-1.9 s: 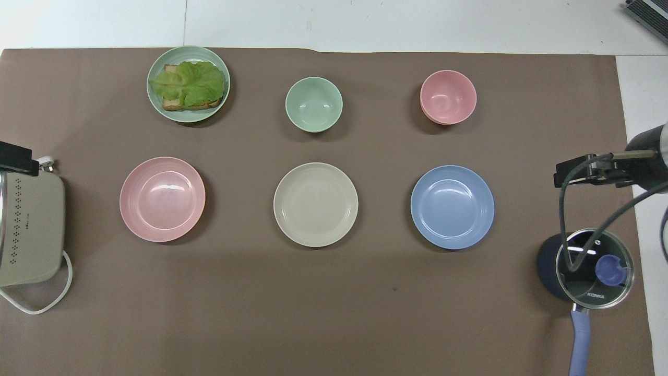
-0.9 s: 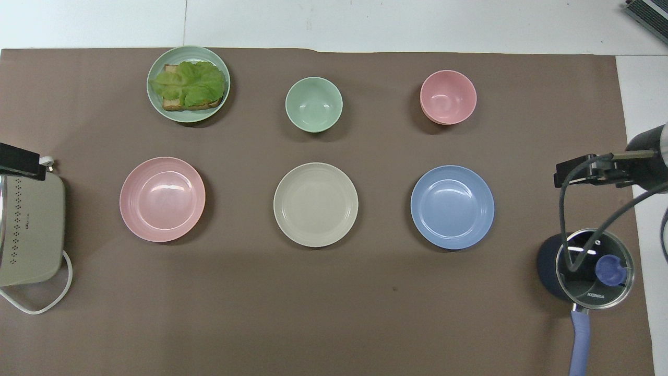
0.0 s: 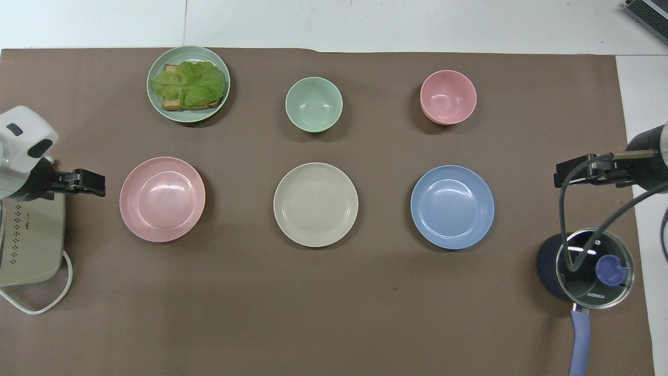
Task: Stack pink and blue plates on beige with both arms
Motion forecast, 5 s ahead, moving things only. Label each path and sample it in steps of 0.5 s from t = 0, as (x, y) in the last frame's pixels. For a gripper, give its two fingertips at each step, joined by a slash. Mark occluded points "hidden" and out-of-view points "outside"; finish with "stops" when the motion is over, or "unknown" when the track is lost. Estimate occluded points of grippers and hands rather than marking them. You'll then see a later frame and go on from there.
pink plate: (163, 198) (163, 198) (164, 201) (166, 204) (204, 208) (292, 210) (314, 206) stops
robot's left gripper: (128, 203)/(86, 206) (135, 208)/(97, 215) (132, 212)/(116, 217) (123, 218)/(121, 218) (183, 212)/(181, 212) (260, 219)/(258, 219) (277, 216)/(271, 217) (265, 194)/(228, 202) (118, 170)/(63, 173) (77, 170)/(15, 173) (75, 170)/(14, 174)
robot's right gripper: (618, 180)/(559, 181) (618, 180)/(559, 181) (619, 180)/(560, 180) (619, 180)/(560, 180) (619, 180)/(560, 180) (619, 180)/(560, 181) (619, 180)/(560, 181) (618, 177)/(560, 177) (591, 171)/(538, 171) (539, 176)/(497, 177) (516, 192)/(479, 192)

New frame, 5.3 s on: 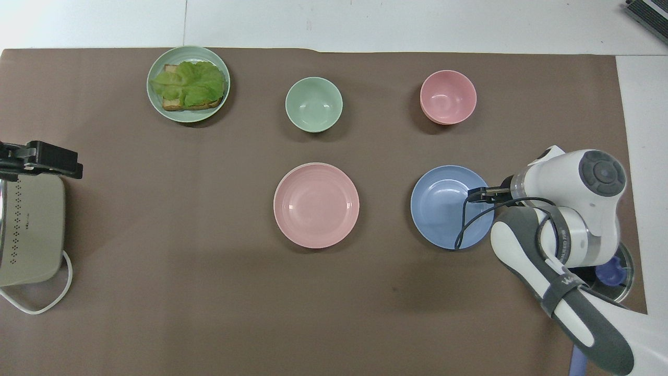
blue plate: (452, 207) (449, 202) (437, 193) (424, 189) (398, 185) (346, 196) (320, 203) stops
robot's right gripper: (511, 198)/(477, 198) (490, 199)/(484, 199) (487, 193)/(485, 193) (457, 186)/(455, 186) (396, 198)/(394, 198) (369, 207)/(368, 207) (363, 211)/(362, 211) (365, 209)/(358, 207) (383, 197)/(347, 188) (484, 161)/(441, 152) (581, 167)/(527, 158)

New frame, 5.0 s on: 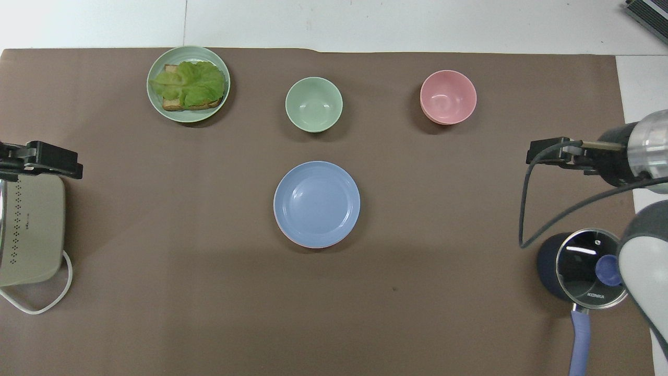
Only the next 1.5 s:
robot's right gripper: (578, 167)/(525, 158) (630, 168)/(566, 163) (629, 172)/(566, 171) (627, 172)/(564, 171)

